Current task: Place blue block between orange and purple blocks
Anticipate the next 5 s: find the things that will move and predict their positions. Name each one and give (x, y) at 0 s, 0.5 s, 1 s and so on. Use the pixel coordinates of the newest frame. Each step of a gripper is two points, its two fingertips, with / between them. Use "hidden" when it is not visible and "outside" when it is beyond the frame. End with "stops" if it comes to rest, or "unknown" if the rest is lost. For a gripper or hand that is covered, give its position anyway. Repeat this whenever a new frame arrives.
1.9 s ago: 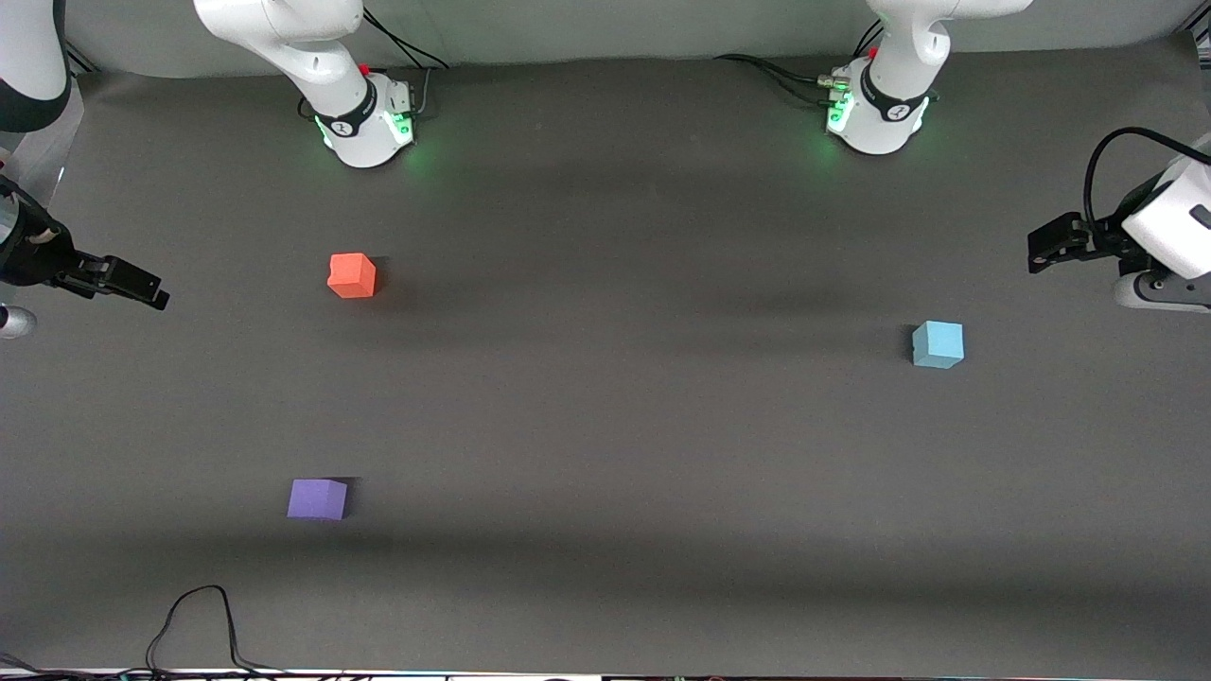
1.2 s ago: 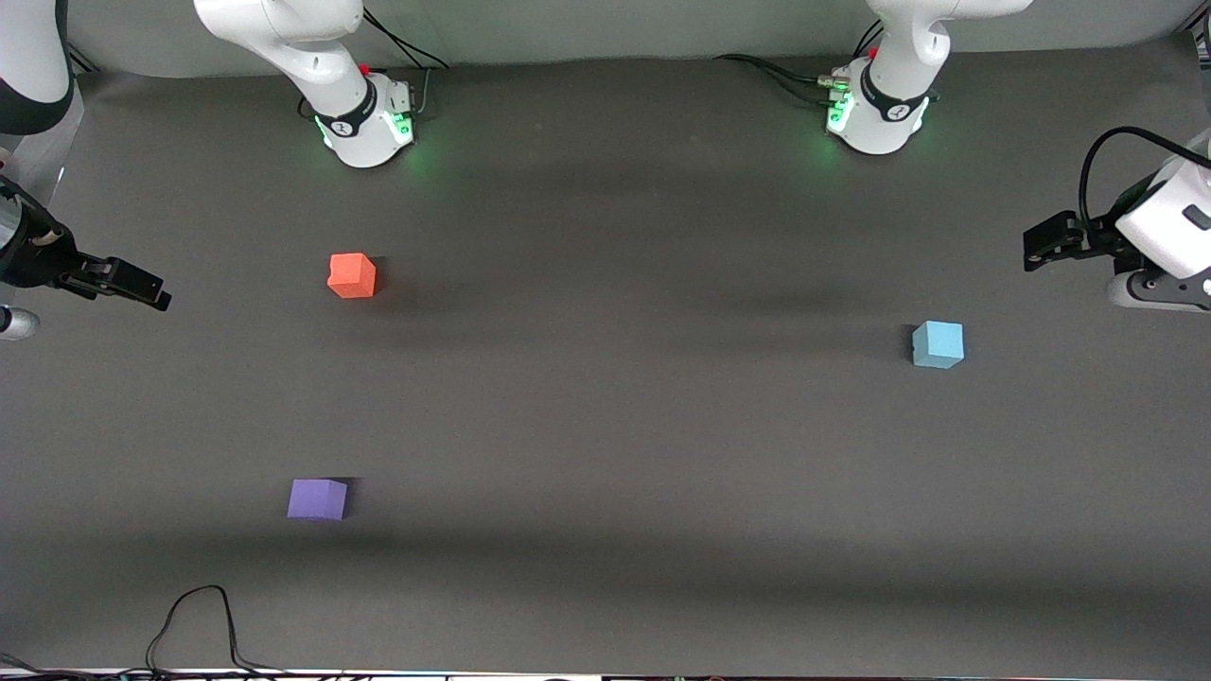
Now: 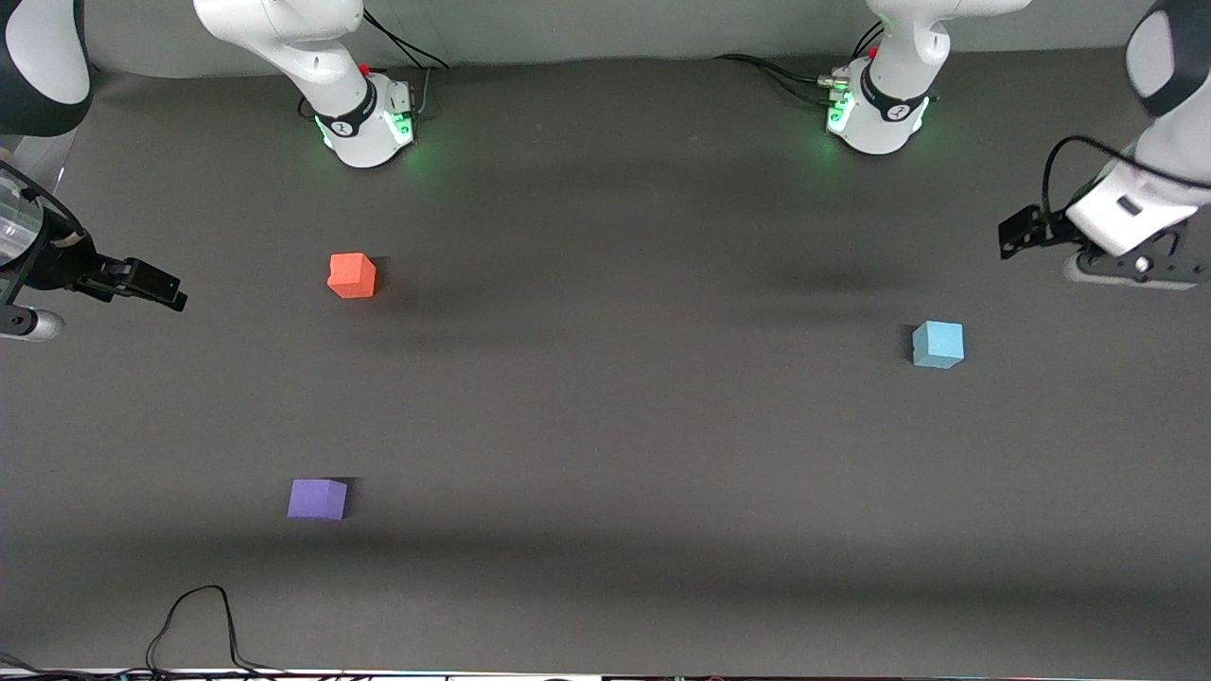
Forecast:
light blue block: (937, 344) (937, 344) (937, 344) (937, 344) (933, 344) (938, 343) (885, 319) hidden (611, 327) stops
robot's left gripper: (1007, 251)/(1077, 256) (955, 306)/(1014, 315) (927, 332)/(981, 345) (917, 336)/(968, 353) (920, 345)/(950, 355) (933, 344)/(962, 352) (935, 321)/(971, 324) (727, 317)/(761, 315) (607, 331)/(635, 328) (590, 332)/(629, 330) (624, 322)/(683, 317)
robot's right gripper: (115, 295)/(180, 304) (115, 295)/(180, 303) (115, 295)/(180, 303) (115, 295)/(180, 303) (115, 295)/(180, 303) (115, 294)/(180, 303) (114, 294)/(180, 303) (114, 294)/(180, 303) (128, 294)/(192, 301) (204, 308)/(268, 306) (320, 351)/(381, 342)

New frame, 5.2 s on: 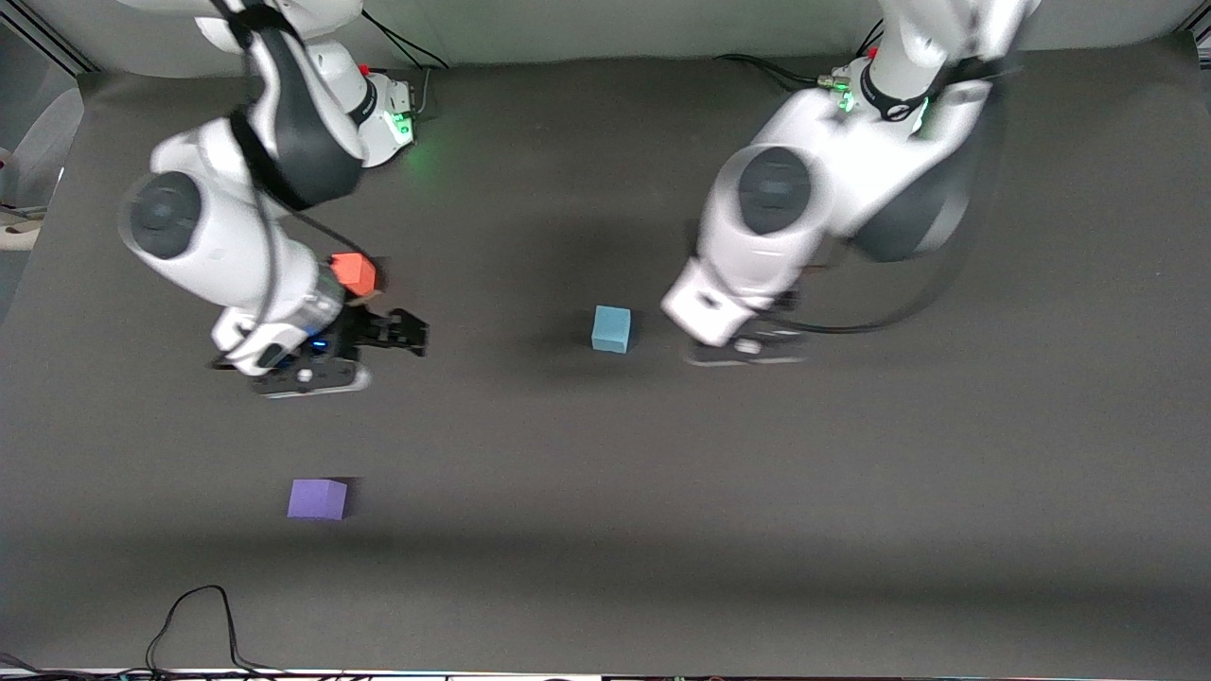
light blue block: (611, 329) (611, 329) (611, 329) (611, 329) (578, 334) (494, 345) (374, 358) (335, 365) stops
robot's left gripper: (702, 319)/(768, 315) (930, 328)/(1005, 326) (1029, 299)/(1109, 298) (1043, 283)/(1125, 281) (1040, 266)/(1123, 266) stops
robot's right gripper: (364, 357)/(424, 351) (522, 352)/(575, 359) (572, 341)/(618, 354) (596, 320)/(642, 331) (591, 330)/(618, 337) (506, 338)/(537, 343) (337, 350)/(369, 355) (328, 359)/(357, 363) (326, 368)/(357, 371) (299, 363)/(348, 368) (219, 310)/(279, 315)

